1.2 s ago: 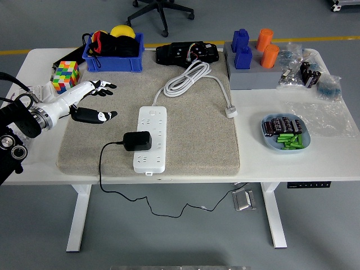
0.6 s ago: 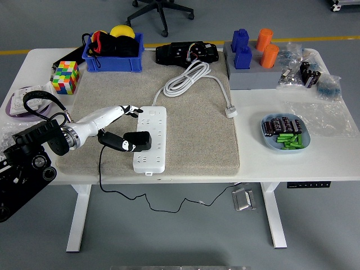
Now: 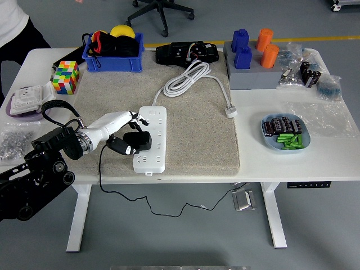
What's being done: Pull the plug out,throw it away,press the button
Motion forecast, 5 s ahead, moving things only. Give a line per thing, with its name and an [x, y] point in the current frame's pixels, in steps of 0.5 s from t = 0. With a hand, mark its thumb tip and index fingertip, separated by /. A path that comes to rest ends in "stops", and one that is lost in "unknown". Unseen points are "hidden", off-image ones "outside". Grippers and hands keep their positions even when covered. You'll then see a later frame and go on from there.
black power adapter plug: [137, 141] [139, 140] [142, 129] [113, 116] [110, 119] [97, 127] [97, 127] [97, 127] hidden hidden hidden
white and black robot hand (left): [138, 152]/[147, 124] [141, 148]/[146, 129] [144, 138]/[147, 119] [117, 125]/[117, 107] [119, 124]/[119, 104] [125, 120]/[126, 86] [140, 117]/[145, 93] [144, 112]/[151, 107] [143, 108]/[152, 109] [145, 110]/[153, 110] [147, 109]/[154, 108]
human hand (right): outside [138, 111]/[168, 118] [138, 110]/[168, 118] [138, 106]/[172, 110] [150, 104]/[169, 113] stops

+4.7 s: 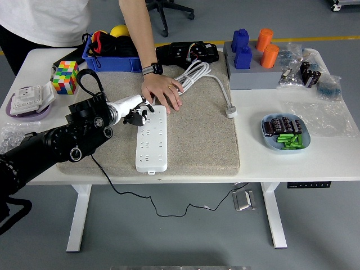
white and black robot hand (left): [146, 111]/[153, 111] [148, 107]/[155, 106] [136, 77]/[147, 73] [122, 92]/[125, 75] [119, 97]/[110, 71] [119, 96]/[103, 66] [118, 95]/[104, 64] [119, 97]/[104, 65] [119, 97]/[105, 66] [120, 98]/[107, 67] [121, 99]/[109, 66]
human hand (right): [150, 104]/[169, 113] [150, 104]/[169, 113] [139, 79]/[158, 83] outside outside outside outside outside outside outside outside

